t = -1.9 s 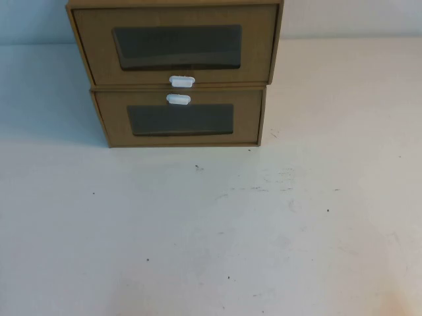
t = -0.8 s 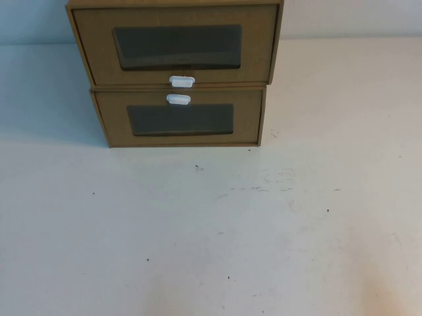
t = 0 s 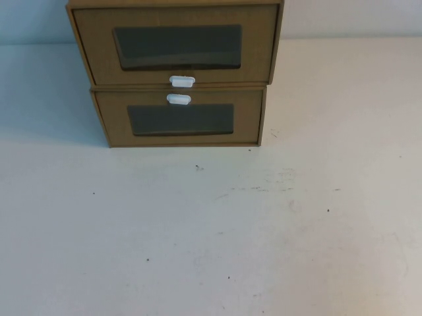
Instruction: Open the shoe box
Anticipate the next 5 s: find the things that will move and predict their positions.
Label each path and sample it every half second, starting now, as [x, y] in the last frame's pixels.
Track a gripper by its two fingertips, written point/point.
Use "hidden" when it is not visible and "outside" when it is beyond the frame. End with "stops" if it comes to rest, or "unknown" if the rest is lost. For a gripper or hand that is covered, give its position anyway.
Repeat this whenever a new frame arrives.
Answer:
brown cardboard shoe box drawer with window: [177, 47] [177, 47] [177, 47] [177, 47] [177, 47] [179, 58] stops
right gripper: outside outside outside outside [260, 203]/[257, 211] [227, 118]/[223, 136] [191, 104]/[188, 126] [177, 97]/[176, 118] [181, 95]/[180, 111] [180, 88]/[180, 101] [181, 83]/[181, 93]

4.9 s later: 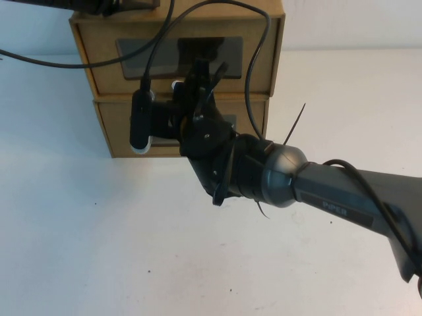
brown cardboard shoe box drawer with window: [179, 58] [179, 58] [175, 62] [167, 88] [169, 96] stops
right gripper: [181, 83]/[181, 93] [181, 84]/[181, 91] [174, 102]/[174, 109] [164, 156]/[164, 163] [153, 156]/[153, 181] [231, 88]/[228, 108] [311, 22]/[305, 34] outside outside outside outside

